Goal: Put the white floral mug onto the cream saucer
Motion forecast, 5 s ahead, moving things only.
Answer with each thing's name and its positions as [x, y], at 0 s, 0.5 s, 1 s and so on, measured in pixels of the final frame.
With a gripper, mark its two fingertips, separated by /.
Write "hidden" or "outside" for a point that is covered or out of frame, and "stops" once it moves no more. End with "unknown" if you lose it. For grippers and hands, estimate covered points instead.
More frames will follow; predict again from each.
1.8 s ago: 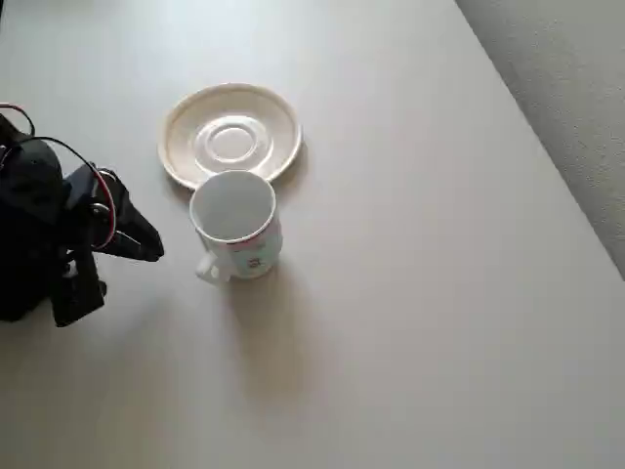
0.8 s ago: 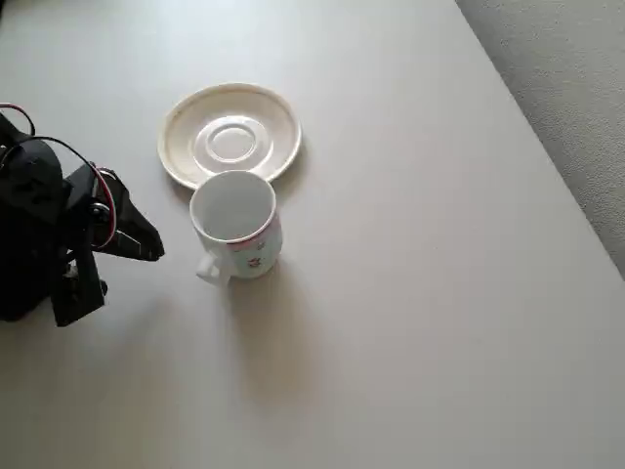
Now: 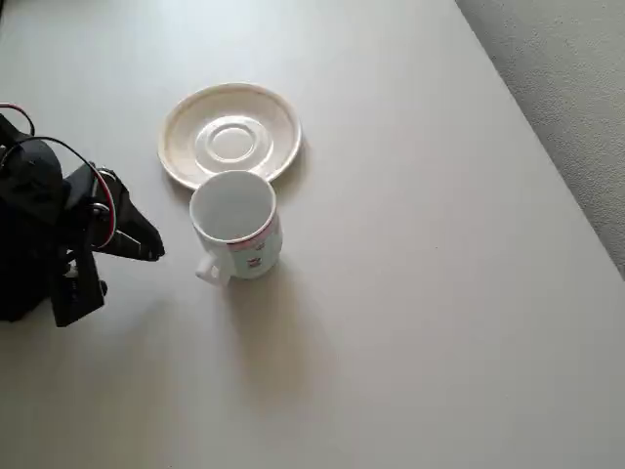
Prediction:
white floral mug: [236, 226] [236, 226] [236, 226] [235, 225] [231, 223] [213, 216] [203, 147] [207, 121] [214, 116] [220, 121] [220, 119]
black robot gripper: [162, 254]/[156, 260] [168, 248]/[158, 257] [192, 166]/[164, 191] [214, 209]/[185, 226] [222, 239]/[200, 249] [192, 234]/[182, 241] [182, 168]/[172, 176] [190, 138]/[180, 147] [199, 130]/[189, 138] [204, 134]/[194, 143] [206, 130]/[194, 139]

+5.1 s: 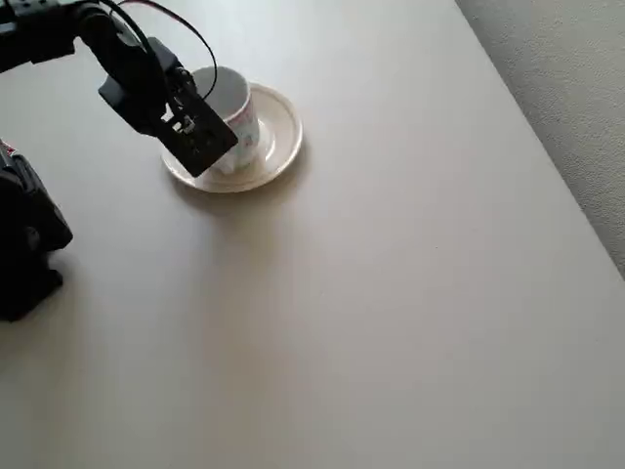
white floral mug: [220, 118] [221, 118] [221, 115] [219, 111] [222, 107] stops
black robot gripper: [206, 128]/[193, 138] [232, 95]/[192, 136] [213, 100]/[186, 122] [209, 100]/[189, 117] [205, 88]/[185, 102] [195, 113]/[173, 129] [172, 194]/[161, 205] [161, 234]/[156, 240] [161, 238]/[156, 243] stops

